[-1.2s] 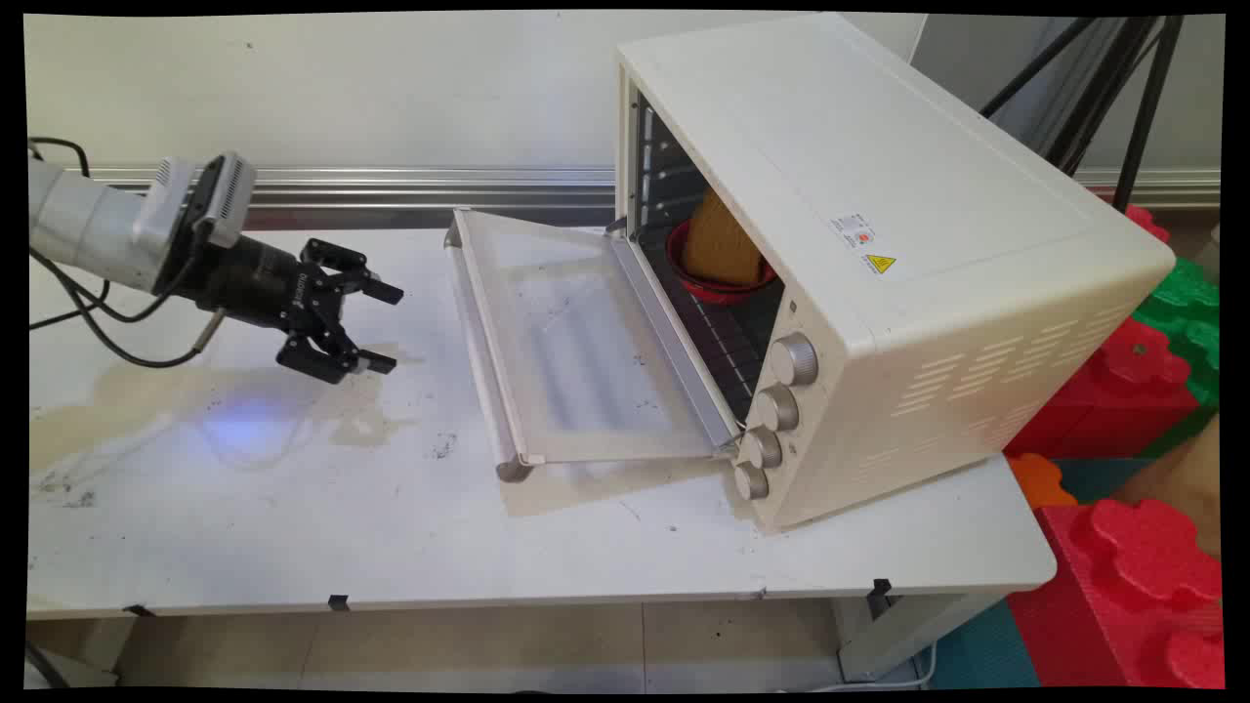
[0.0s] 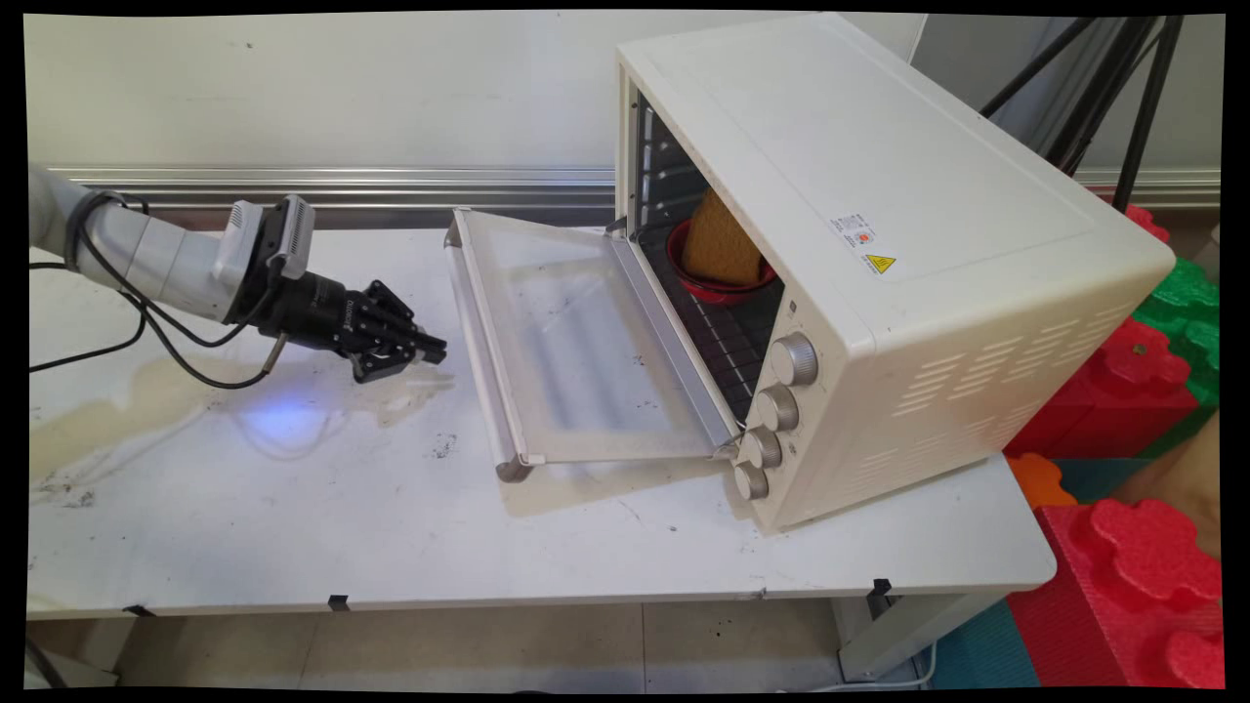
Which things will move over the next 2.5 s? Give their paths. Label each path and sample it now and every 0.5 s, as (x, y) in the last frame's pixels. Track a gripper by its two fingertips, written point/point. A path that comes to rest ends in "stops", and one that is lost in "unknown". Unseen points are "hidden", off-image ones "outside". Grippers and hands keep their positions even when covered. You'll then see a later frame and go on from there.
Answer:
glass oven door with handle: (580, 336) (580, 336) (582, 331) (590, 314) (620, 291) (656, 266)
black robot gripper: (445, 346)/(441, 357) (461, 340)/(457, 352) (478, 324)/(474, 336) (503, 295)/(500, 307) (533, 266)/(532, 277) (565, 236)/(564, 248)

